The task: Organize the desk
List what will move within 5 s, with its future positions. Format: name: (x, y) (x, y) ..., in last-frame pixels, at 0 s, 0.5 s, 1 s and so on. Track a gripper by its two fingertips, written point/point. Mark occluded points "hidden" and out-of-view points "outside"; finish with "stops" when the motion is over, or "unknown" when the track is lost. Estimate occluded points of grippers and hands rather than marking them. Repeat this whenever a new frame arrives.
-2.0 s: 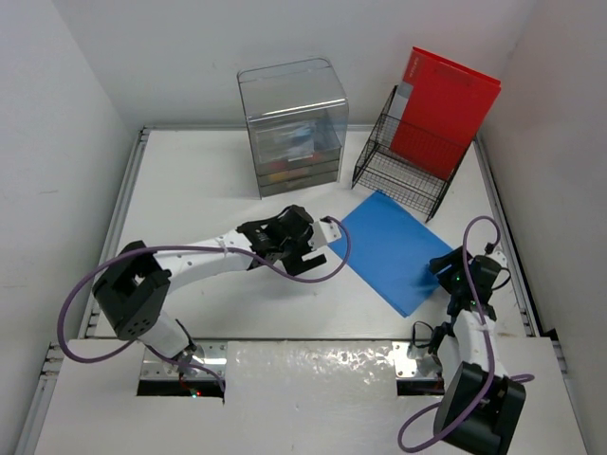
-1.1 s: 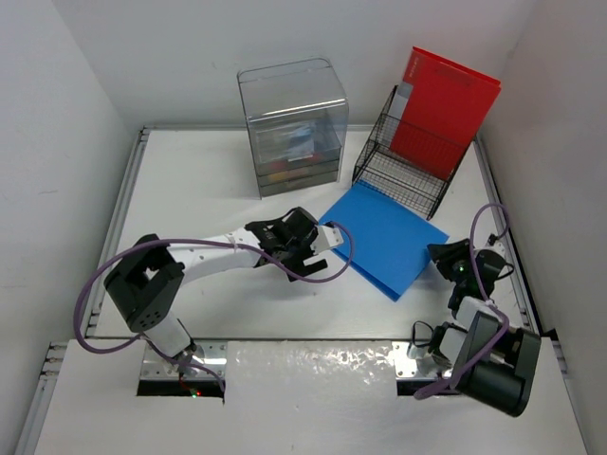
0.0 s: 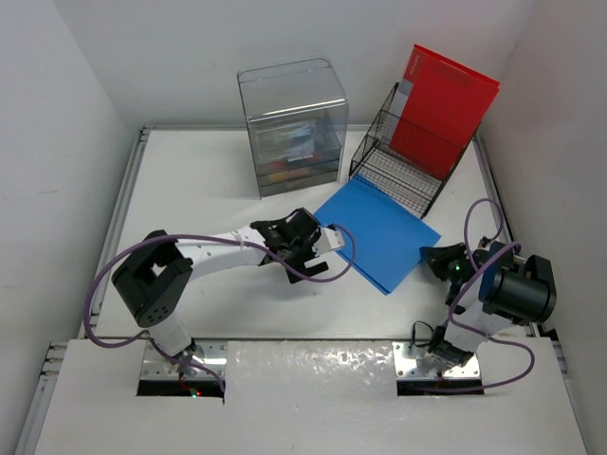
blue folder: (375, 233) (373, 234) (372, 235) (373, 240) (369, 238) (354, 239) (334, 241) (328, 258) (338, 269) (337, 269) (318, 273)
robot's left gripper: (292, 245)/(302, 275) (292, 245)/(302, 275) (291, 249)/(300, 279) (303, 235)/(312, 267) (319, 208)/(328, 242) (335, 179)/(344, 215) (349, 168)/(346, 207) (355, 188)/(341, 222) (354, 192)/(340, 224) (353, 199)/(342, 229) (339, 238)/(339, 238)
robot's right gripper: (422, 248)/(423, 249) (420, 252)/(421, 255) (416, 254)/(416, 254) (419, 262)/(419, 262) (413, 253)/(413, 253) (397, 236)/(397, 236) (378, 227)/(378, 227) (370, 228)/(370, 228) (369, 227)/(369, 227) (366, 228)/(366, 228) (361, 236)/(365, 229)

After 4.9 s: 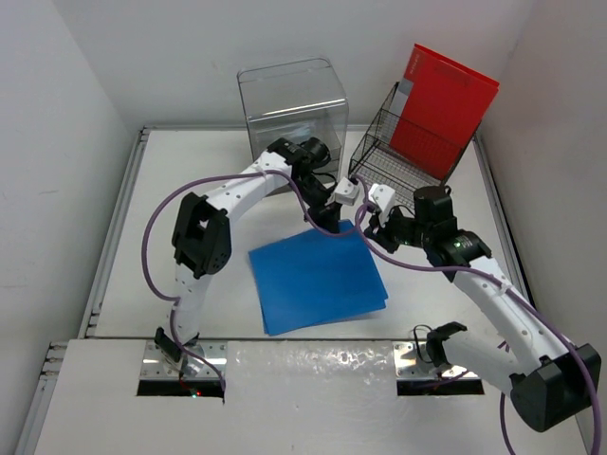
blue folder: (317, 277) (325, 257) (328, 206) (331, 174) (343, 173) (350, 178) (353, 170) (368, 173) (382, 178) (395, 157) (406, 117)
robot's left gripper: (341, 236)/(341, 236) (340, 214)/(340, 214) (339, 176)/(339, 176) (333, 141)/(333, 141) (334, 139)/(334, 139) (338, 151)/(338, 151) (345, 133)/(345, 133) (331, 108)/(350, 144) (310, 100)/(335, 132) (295, 101)/(322, 133) (289, 107)/(315, 140)
robot's right gripper: (362, 233)/(362, 233) (369, 216)/(395, 193) (378, 204)/(403, 180) (405, 173)/(431, 159) (400, 175)/(415, 151) (394, 175)/(399, 158) (387, 174)/(387, 174) (391, 164)/(391, 164) (393, 162)/(393, 162) (410, 141)/(410, 141) (421, 96)/(421, 96)

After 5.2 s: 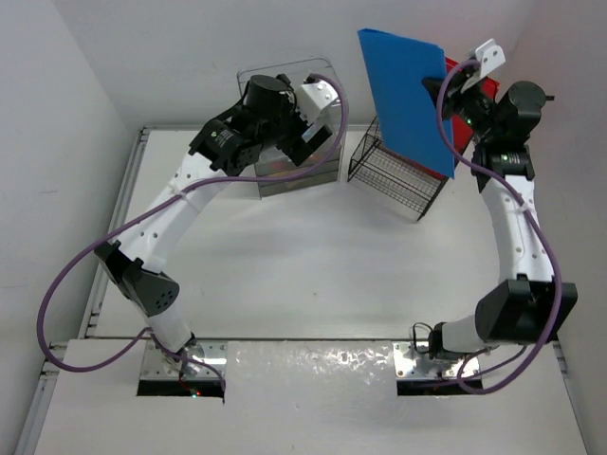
blue folder: (409, 100) (409, 92) (408, 88) (406, 100) (408, 104) (408, 105) (405, 109) (404, 112) (405, 115) (402, 117) (408, 110)
robot's left gripper: (288, 113)/(314, 144) (283, 116)/(309, 147) (282, 120)/(307, 151) (287, 124)/(310, 154) (288, 122)/(312, 152) (291, 124)/(314, 153) (292, 121)/(315, 151) (293, 123)/(316, 153) (294, 125)/(315, 156) (292, 130)/(313, 160) (287, 137)/(308, 166)
robot's right gripper: (425, 78)/(425, 78) (426, 54)/(426, 54) (427, 63)/(427, 63) (429, 76)/(429, 76) (434, 74)/(434, 74) (439, 71)/(439, 71) (437, 78)/(439, 77) (423, 80)/(438, 72) (404, 63)/(422, 48) (398, 79)/(405, 73) (413, 71)/(421, 66)

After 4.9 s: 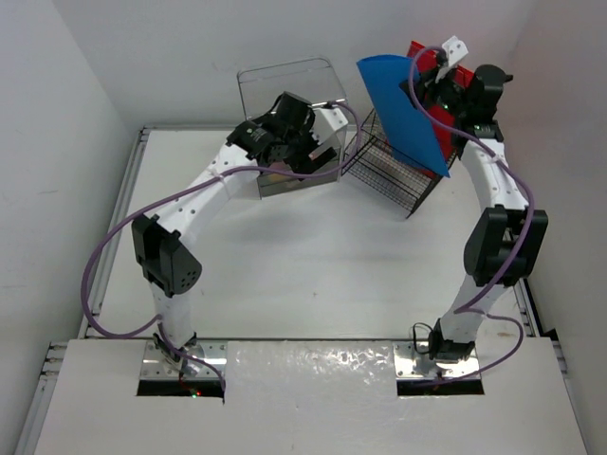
blue folder: (402, 114) (426, 101) (420, 102) (420, 109) (408, 108) (404, 111) (401, 114) (395, 127) stops
robot's left gripper: (290, 137)/(310, 167) (285, 135)/(306, 165) (285, 134)/(307, 164) (302, 95)/(326, 125) (307, 100)/(330, 129) (307, 108)/(328, 137) (306, 115)/(326, 145) (292, 125)/(314, 155) (290, 117)/(312, 146) (289, 121)/(311, 151) (287, 123)/(309, 153)
robot's right gripper: (403, 81)/(410, 75) (439, 44)/(448, 39) (436, 49)/(444, 43) (431, 60)/(440, 54) (425, 67)/(433, 62) (416, 81)/(437, 71) (444, 79)/(481, 73) (410, 130)/(436, 120) (390, 152)/(418, 134) (392, 107)/(423, 81) (363, 196)/(374, 181)

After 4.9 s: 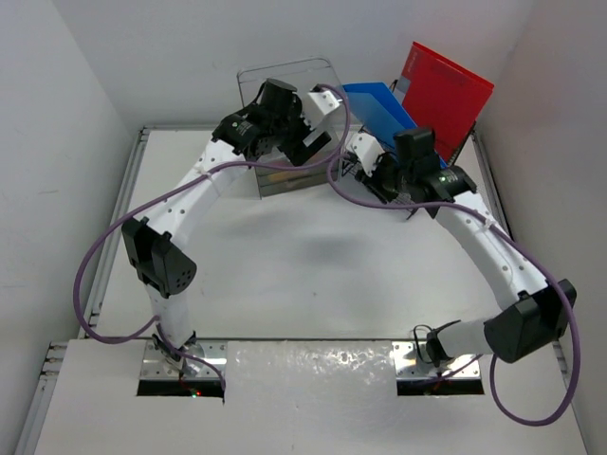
blue folder: (395, 129) (395, 129) (397, 129) (409, 133) (414, 138) (414, 139) (414, 140) (414, 142) (418, 122) (421, 109) (419, 122)
black wire file rack: (401, 153) (401, 153) (402, 156) (408, 172) (411, 177) stops
red folder: (435, 111) (435, 111) (436, 113) (443, 126) (446, 132) stops
robot's left gripper: (288, 123)/(310, 152) (279, 122)/(302, 150) (273, 125)/(296, 153) (274, 127)/(296, 155) (277, 128)/(299, 157) (280, 129)/(301, 158) (279, 134)/(300, 163) (279, 136)/(298, 165) (278, 139)/(297, 168) stops
robot's right gripper: (368, 188)/(373, 179) (365, 194)/(379, 177) (374, 174)/(376, 173) (386, 198)/(387, 197) (383, 201)/(400, 173) (404, 120)/(440, 96) (405, 102)/(437, 80) (410, 110)/(410, 110) (419, 100)/(419, 100) (445, 79)/(445, 79) (440, 100)/(440, 100)

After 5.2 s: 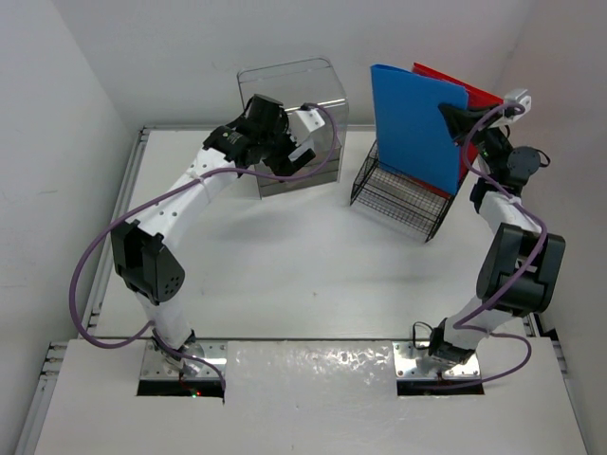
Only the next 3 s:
blue folder: (418, 127) (416, 140) (413, 146) (418, 146) stops
robot's left gripper: (275, 140)/(295, 169) (275, 140)/(295, 169) (275, 142)/(294, 171) (274, 143)/(294, 172) (273, 128)/(293, 159) (139, 115)/(179, 126) (146, 188)/(180, 189)
robot's right gripper: (441, 104)/(441, 104) (440, 123)/(440, 123) (435, 142)/(435, 142) (428, 157)/(445, 153) (474, 153)/(507, 165) (495, 218)/(521, 246) (489, 249)/(503, 280)

